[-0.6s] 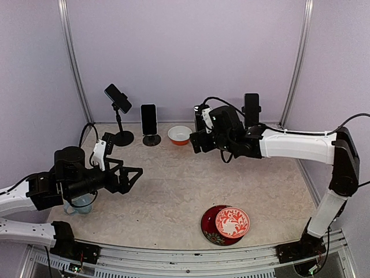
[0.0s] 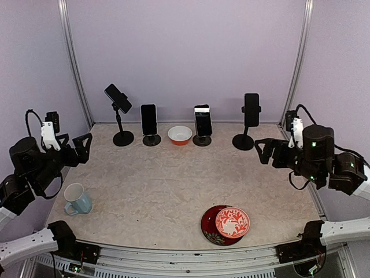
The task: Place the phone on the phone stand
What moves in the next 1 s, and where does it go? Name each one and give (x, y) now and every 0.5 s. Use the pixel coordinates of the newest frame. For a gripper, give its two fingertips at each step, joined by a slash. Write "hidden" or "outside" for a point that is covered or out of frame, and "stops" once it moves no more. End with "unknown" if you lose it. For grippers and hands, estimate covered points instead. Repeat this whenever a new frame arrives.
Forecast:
robot's left gripper: (70, 136)/(92, 136) (67, 139)/(89, 136) (63, 143)/(85, 139)
robot's right gripper: (255, 143)/(278, 145) (291, 139)/(313, 148) (297, 139)/(317, 147)

